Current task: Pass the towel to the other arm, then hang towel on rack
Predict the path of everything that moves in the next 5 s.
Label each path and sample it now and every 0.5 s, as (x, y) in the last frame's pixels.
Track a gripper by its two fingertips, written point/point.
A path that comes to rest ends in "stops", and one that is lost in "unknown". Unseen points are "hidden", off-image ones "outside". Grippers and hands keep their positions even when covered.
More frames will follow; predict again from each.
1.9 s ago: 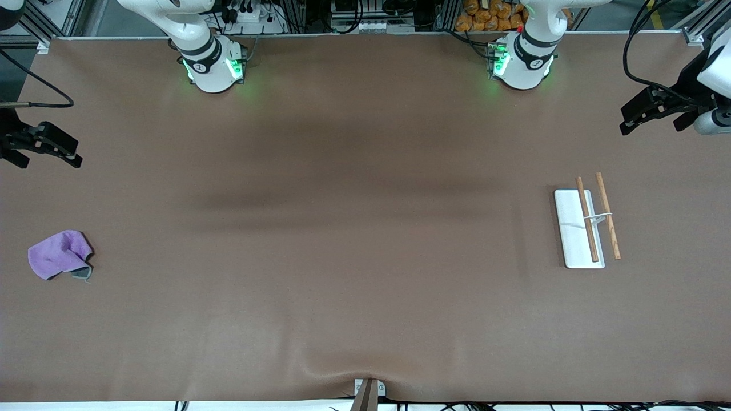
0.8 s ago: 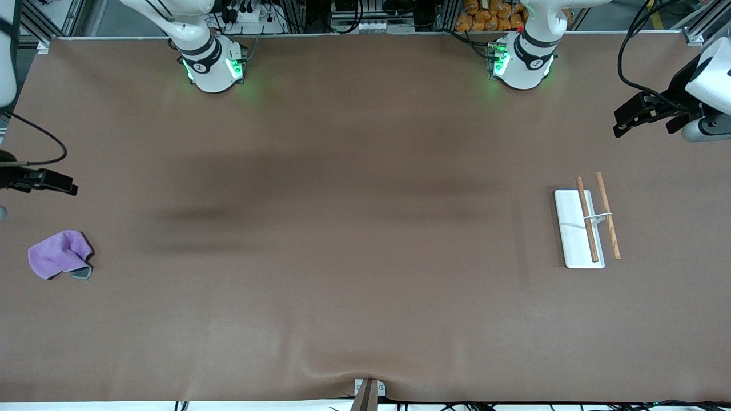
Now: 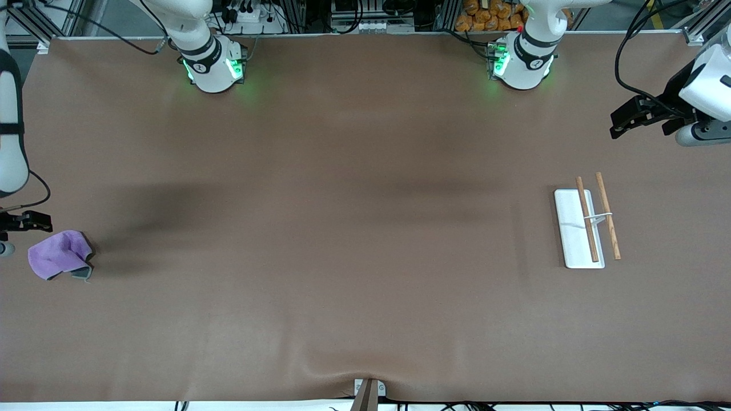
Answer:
purple towel: (61, 255) (61, 255) (61, 255) (61, 255) (61, 255) (62, 253) (66, 237) (71, 220) (107, 204) (154, 192) (215, 187)
robot's left gripper: (614, 135)/(661, 131) (613, 136)/(660, 132) (612, 136)/(660, 133) (613, 137)/(661, 134) (613, 139)/(661, 135) (612, 140)/(660, 136) (612, 140)/(660, 136) (611, 144)/(658, 141) (583, 164)/(628, 163) (527, 183)/(567, 179) (471, 198)/(506, 185)
robot's right gripper: (6, 237)/(48, 229) (9, 254)/(50, 245) (23, 256)/(62, 249) (33, 258)/(70, 253) (50, 260)/(72, 257) (57, 258)/(57, 258) (44, 246)/(45, 245) (50, 231)/(50, 231) (74, 210)/(75, 210) (124, 196)/(125, 196) (186, 184)/(187, 185)

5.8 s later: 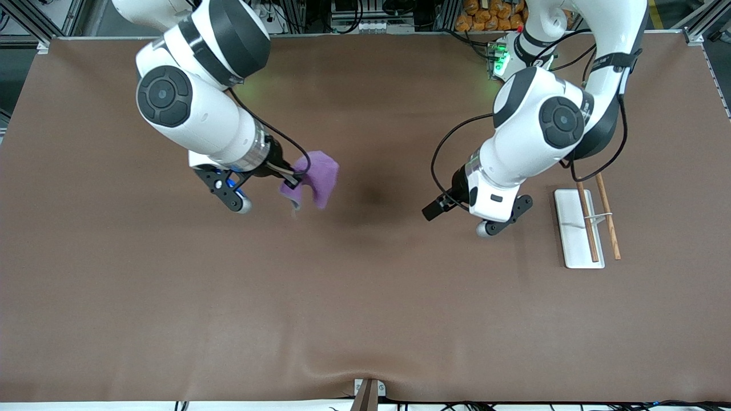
purple towel: (313, 179) (343, 190) (373, 201) (403, 212) (403, 212) (403, 211) (402, 210) (402, 209) (413, 211) (467, 227) (504, 231)
robot's left gripper: (426, 215)/(454, 196) (410, 238)/(432, 216) (409, 259)/(425, 234) (414, 255)/(424, 240) (412, 256)/(419, 238) (407, 244)/(416, 223) (405, 236)/(414, 214) (402, 231)/(409, 214) (408, 225)/(408, 224) (457, 223)/(458, 222) (513, 209)/(514, 209)
robot's right gripper: (294, 175)/(295, 175) (346, 191)/(347, 192) (385, 202)/(385, 203) (390, 204)/(390, 205) (389, 205)/(389, 206) (389, 205)/(390, 206) (389, 205)/(390, 206) (389, 205)/(390, 206) (389, 205)/(390, 206) (386, 200)/(389, 214) (380, 188)/(385, 223)

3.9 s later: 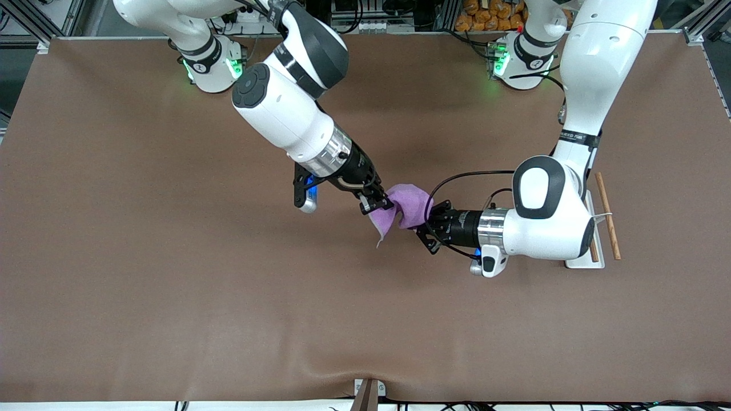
purple towel: (402, 208) (455, 223) (499, 233) (519, 223) (538, 214) (558, 208) (576, 209) (586, 210) (594, 210) (598, 210) (601, 210)
robot's left gripper: (406, 225)/(406, 222) (441, 224)/(442, 223) (502, 214)/(503, 213) (537, 201)/(538, 200) (565, 199)/(566, 199) (577, 197)/(578, 197) (605, 202)/(606, 203) (620, 205)/(621, 206) (631, 211)/(632, 211) (641, 213)/(642, 213) (647, 215)/(649, 216)
robot's right gripper: (389, 205)/(390, 206) (387, 203)/(389, 210) (382, 190)/(387, 222) (363, 188)/(369, 223) (300, 178)/(315, 212) (237, 180)/(260, 209) (189, 187)/(223, 205) (132, 194)/(171, 202) (86, 191)/(127, 194) (92, 173)/(132, 176) (95, 171)/(135, 170)

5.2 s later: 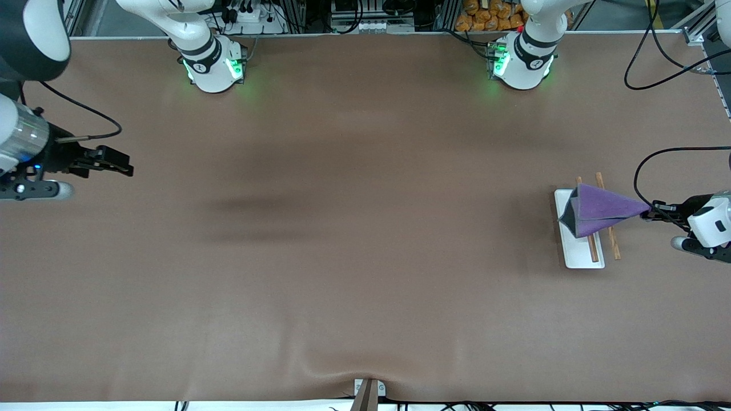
robot's left gripper: (645, 215)/(650, 217) (644, 212)/(667, 219) (655, 214)/(691, 226) (667, 200)/(712, 212) (643, 185)/(691, 189) (628, 159)/(679, 160) (622, 152)/(674, 154) (616, 143)/(670, 146) (619, 135)/(673, 138) (623, 124)/(676, 125) (623, 126)/(674, 124)
robot's right gripper: (89, 173)/(130, 172) (56, 172)/(102, 170) (52, 163)/(98, 160) (54, 158)/(100, 155) (42, 158)/(90, 156) stops

